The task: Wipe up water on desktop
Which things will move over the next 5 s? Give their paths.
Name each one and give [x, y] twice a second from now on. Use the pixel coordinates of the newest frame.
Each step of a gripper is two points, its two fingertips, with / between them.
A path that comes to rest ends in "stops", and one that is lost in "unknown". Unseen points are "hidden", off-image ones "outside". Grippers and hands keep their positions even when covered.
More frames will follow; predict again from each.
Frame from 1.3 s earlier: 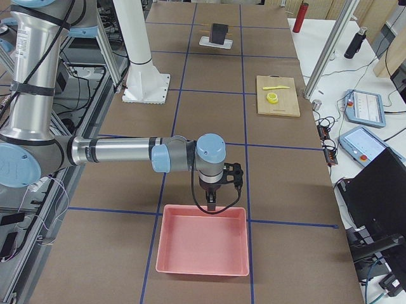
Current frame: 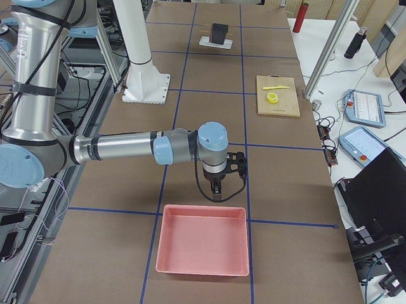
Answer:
dark grey cloth with pink underside: [219, 34] [219, 34] [219, 34] [219, 34] [219, 34] [219, 34] [219, 34] [219, 34] [220, 32] [223, 30] [230, 28]
robot's left gripper: outside outside outside outside [236, 6]/[234, 10] [229, 19]/[227, 22] [227, 25]/[226, 27] [226, 26]/[225, 27] [225, 26]/[225, 26] [228, 22]/[228, 22] [236, 19]/[236, 19]
robot's right gripper: [215, 178]/[217, 199] [224, 170]/[228, 191] [223, 170]/[228, 190] [226, 166]/[231, 187] [227, 164]/[231, 185] [229, 165]/[231, 185] [229, 165]/[231, 185] [229, 166]/[231, 186] [228, 166]/[231, 186] [231, 162]/[234, 182] [234, 156]/[240, 175]

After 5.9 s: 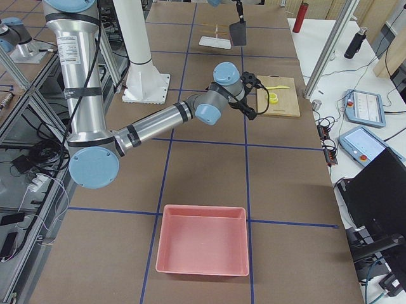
dark grey cloth with pink underside: [238, 34] [232, 41] [226, 48] [219, 55] [217, 59] [216, 63] [217, 69] [221, 82] [227, 94] [245, 101] [251, 119]
robot's left gripper: [242, 25]/[242, 25] [238, 33]/[238, 33] [224, 44]/[224, 43] [217, 51]/[217, 51] [215, 52]/[215, 51] [215, 52]/[215, 51] [215, 52]/[215, 52] [217, 51]/[216, 50] [229, 44]/[225, 40] [245, 29]/[243, 28] [249, 13]/[246, 17]
robot's right gripper: [237, 107]/[251, 118] [231, 88]/[247, 95] [221, 79]/[237, 81] [213, 75]/[229, 76] [210, 75]/[225, 76] [212, 76]/[221, 77] [216, 78]/[217, 78] [217, 77]/[218, 77] [231, 76]/[231, 76] [247, 83]/[248, 84] [256, 110]/[257, 111]

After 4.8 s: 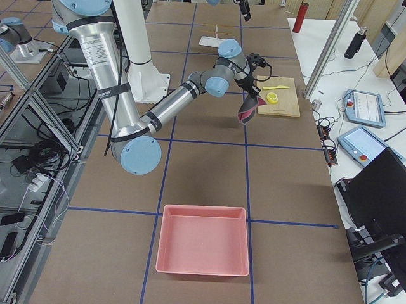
dark grey cloth with pink underside: [251, 108] [251, 130] [245, 137] [238, 142] [225, 147] [215, 155] [216, 170] [217, 185] [219, 167] [222, 149] [222, 140]
robot's left gripper: [250, 20]/[247, 23] [247, 1]/[244, 6] outside outside stops
robot's right gripper: [254, 97]/[254, 97] [255, 119]/[255, 119] [252, 127]/[252, 127] [242, 133]/[242, 133] [220, 143]/[220, 144] [210, 137]/[210, 138] [210, 156]/[211, 156] [212, 195]/[212, 195] [224, 189]/[224, 189] [228, 148]/[228, 148] [218, 118]/[218, 119]

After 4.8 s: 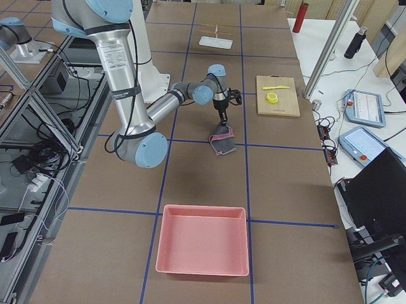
dark grey cloth with pink underside: [223, 139] [220, 140] [217, 149] [211, 176] [211, 186] [211, 177] [207, 158] [203, 139] [207, 151] [213, 172] [214, 173]
robot's right gripper: [224, 126]/[224, 127] [213, 128]/[213, 128] [205, 164]/[205, 164] [205, 202]/[206, 202] [218, 200]/[218, 200] [222, 169]/[222, 170] [214, 132]/[214, 133] [208, 126]/[208, 127] [206, 159]/[206, 159] [213, 168]/[213, 168] [216, 160]/[216, 160]

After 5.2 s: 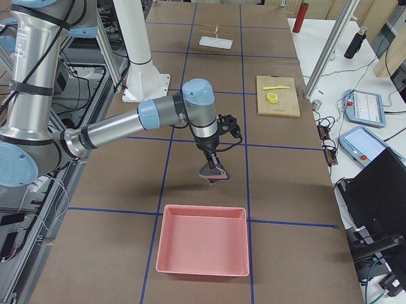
dark grey cloth with pink underside: [214, 173] [189, 196] [180, 213] [180, 225] [181, 237] stops
robot's right gripper: [213, 166]/[213, 167] [186, 192]/[186, 192] [171, 209]/[171, 210] [171, 220]/[171, 220] [173, 221]/[174, 226] [180, 207]/[184, 229] [197, 197]/[197, 221] [200, 201]/[199, 224] [198, 205]/[199, 228] [194, 211]/[195, 234] [196, 209]/[197, 233]

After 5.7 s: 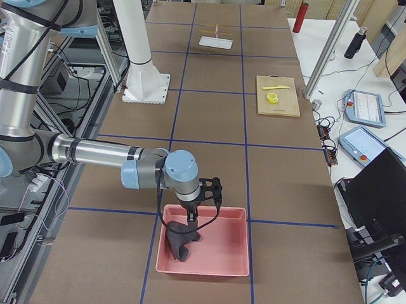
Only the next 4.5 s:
robot's right gripper: [194, 202]/[195, 225] [190, 188]/[189, 210] [191, 188]/[190, 210] [192, 187]/[191, 209] [193, 186]/[192, 208] [193, 185]/[192, 208] stops

